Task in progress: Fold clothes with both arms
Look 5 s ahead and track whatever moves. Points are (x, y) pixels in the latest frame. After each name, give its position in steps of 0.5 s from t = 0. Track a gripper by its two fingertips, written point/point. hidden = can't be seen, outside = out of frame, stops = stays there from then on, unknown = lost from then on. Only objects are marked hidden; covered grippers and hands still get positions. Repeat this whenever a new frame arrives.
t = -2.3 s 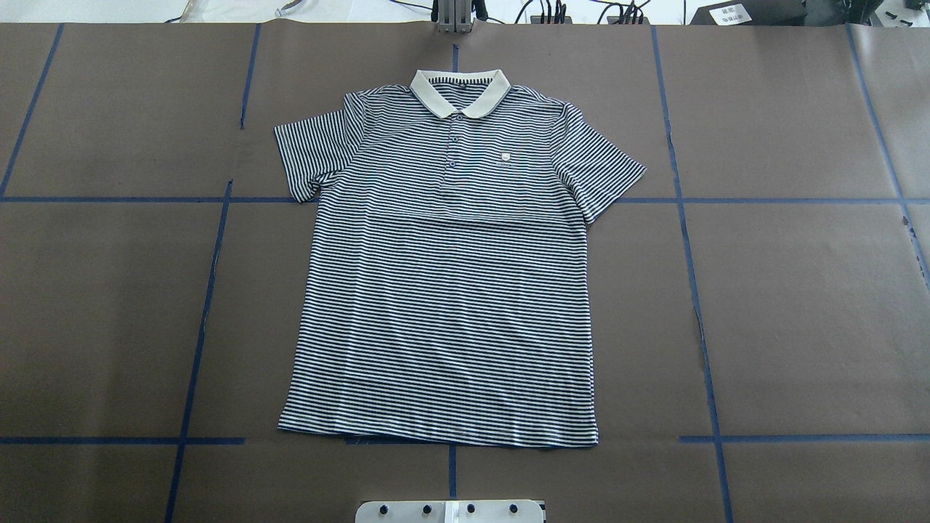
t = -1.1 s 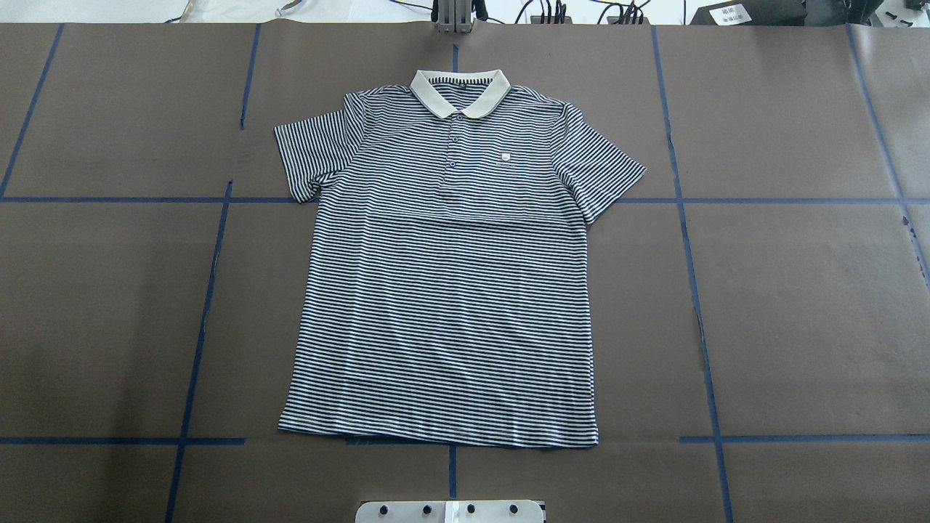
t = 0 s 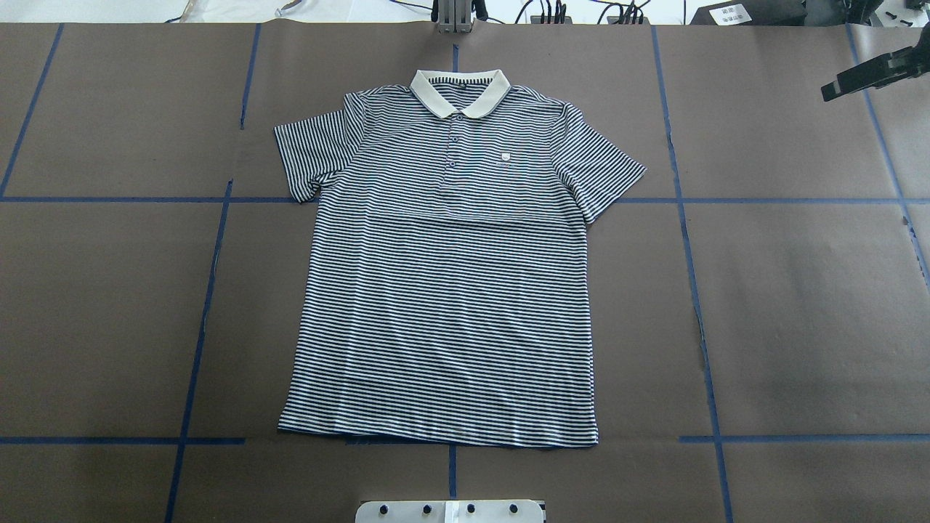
robot's left gripper: outside outside outside outside outside outside outside outside outside outside (36, 57)/(75, 95)
robot's right gripper: (822, 96)/(869, 86) (652, 125)/(700, 127) (632, 161)/(661, 164) (629, 164)/(652, 166) (631, 167)/(652, 168) (635, 164)/(636, 164) (596, 143)/(596, 143) (524, 138)/(524, 138) (500, 136)/(508, 139) (480, 123)/(520, 136) (554, 100)/(608, 105)

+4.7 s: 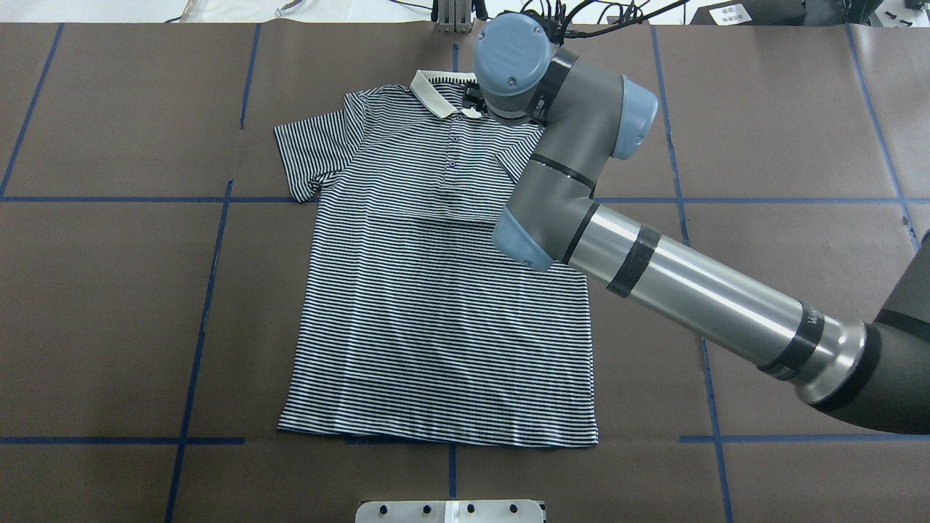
robot's left gripper: outside (101, 72)/(141, 103) (197, 78)/(232, 87) (250, 97)/(274, 100) (267, 117)/(289, 120) (276, 123)/(294, 125) (276, 125)/(292, 126) (283, 129)/(293, 130) (296, 129)/(297, 129) (324, 112)/(325, 112) (389, 130)/(390, 130)
robot's right gripper: (490, 112)/(541, 123) (604, 98)/(660, 98) (713, 106)/(767, 101) (735, 112)/(787, 107) stops

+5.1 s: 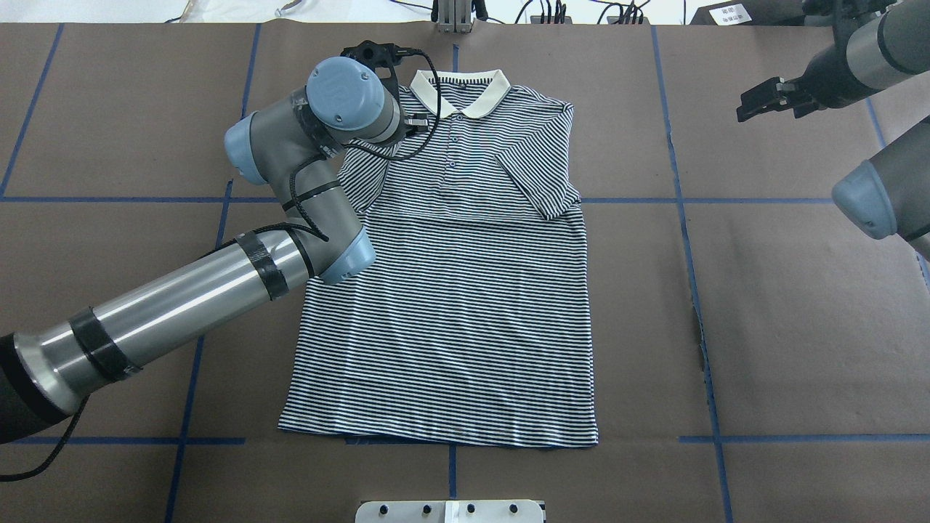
robot's left gripper: (399, 135)/(400, 135) (394, 141)/(414, 143) (356, 155)/(406, 164) (289, 204)/(342, 215) (253, 312)/(295, 316) (264, 387)/(294, 385) (268, 410)/(297, 409) (271, 415)/(297, 414) (273, 416)/(299, 416) (281, 417)/(305, 416) (293, 417)/(297, 416)
robot's right gripper: (739, 116)/(792, 113) (734, 113)/(786, 110) (688, 139)/(741, 147) (628, 273)/(682, 290) (590, 376)/(638, 394) (587, 386)/(636, 405) stops

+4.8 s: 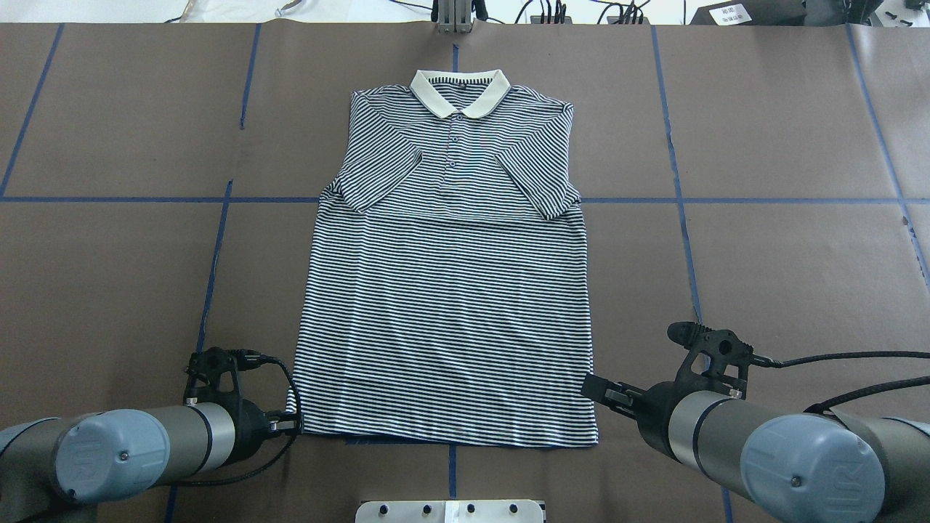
striped polo shirt: (450, 269) (450, 269) (450, 269) (450, 269) (450, 269) (450, 269) (450, 269) (451, 269) (450, 291) (447, 346) (450, 341)
robot's left gripper: (287, 417)/(303, 416) (295, 415)/(296, 415) (300, 415)/(302, 415) (303, 415)/(305, 414) (303, 415)/(304, 415) (303, 415)/(304, 415) (303, 415)/(304, 415) (304, 415)/(305, 415) (301, 428)/(302, 428) (255, 473)/(257, 473) (274, 378)/(275, 378)
robot's right gripper: (590, 385)/(639, 404) (588, 390)/(634, 408) (578, 411)/(613, 425) (569, 423)/(600, 435) (570, 429)/(599, 440) (573, 430)/(601, 439) (574, 430)/(599, 439) (584, 430)/(585, 431) (600, 421)/(601, 421) (660, 435)/(662, 435) (651, 380)/(653, 381)

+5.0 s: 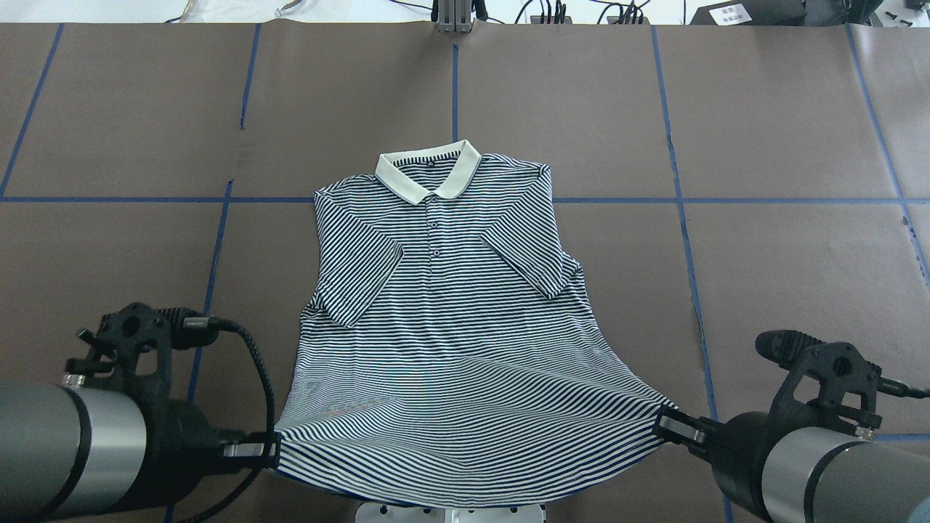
striped polo shirt: (450, 346) (444, 280) (442, 251) (442, 250) (442, 249) (442, 248) (442, 248) (442, 248) (442, 248) (441, 248) (427, 244)
robot's left gripper: (275, 386)/(276, 386) (264, 259)/(265, 259) (278, 173)/(279, 173) (297, 163)/(298, 163) (301, 172)/(301, 172) (282, 179)/(315, 183) (281, 257)/(333, 264) (299, 316)/(333, 318) (303, 325)/(332, 327) (315, 324)/(316, 324) (283, 301)/(283, 301)
robot's right gripper: (655, 387)/(656, 387) (619, 281)/(620, 281) (589, 199)/(590, 199) (573, 177)/(574, 177) (569, 178)/(570, 179) (562, 164)/(591, 173) (581, 149)/(634, 156) (586, 150)/(639, 156) stops

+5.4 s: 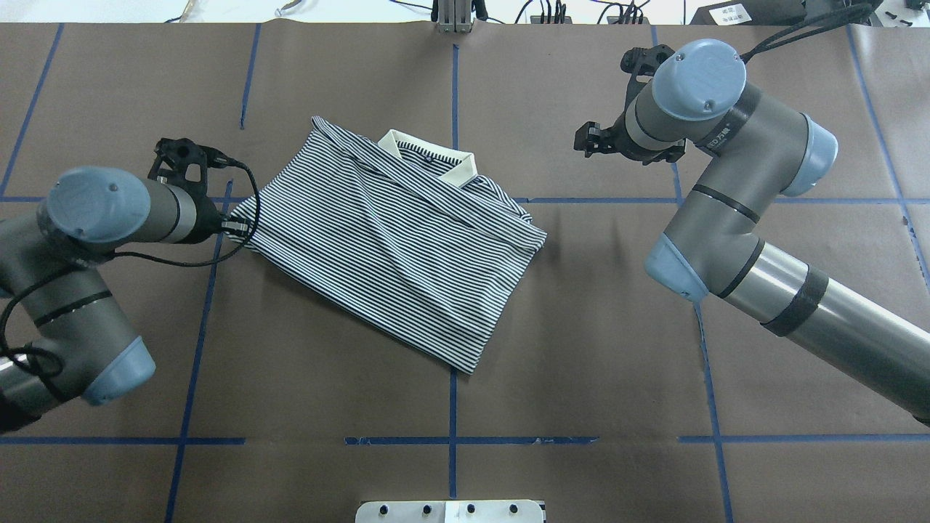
striped polo shirt: (400, 237) (357, 202) (342, 184) (339, 183) (339, 183) (339, 183) (340, 183) (368, 194) (396, 205) (421, 219) (434, 227)
robot's left gripper: (235, 223)/(236, 223) (240, 104)/(241, 104) (226, 72)/(237, 76) (177, 39)/(223, 61) (171, 35)/(218, 58) (170, 35)/(218, 58) (170, 35)/(217, 58) (169, 34)/(217, 58) (169, 35)/(217, 59) (175, 36)/(223, 60) (175, 41)/(223, 65)
robot's right gripper: (588, 153)/(641, 160) (582, 151)/(635, 159) (572, 154)/(624, 164) (524, 153)/(574, 170) (444, 143)/(476, 164) (425, 158)/(451, 176) (431, 163)/(452, 178) (445, 171)/(446, 173) (494, 206)/(496, 207) (534, 242)/(536, 243) (536, 246)/(562, 253)

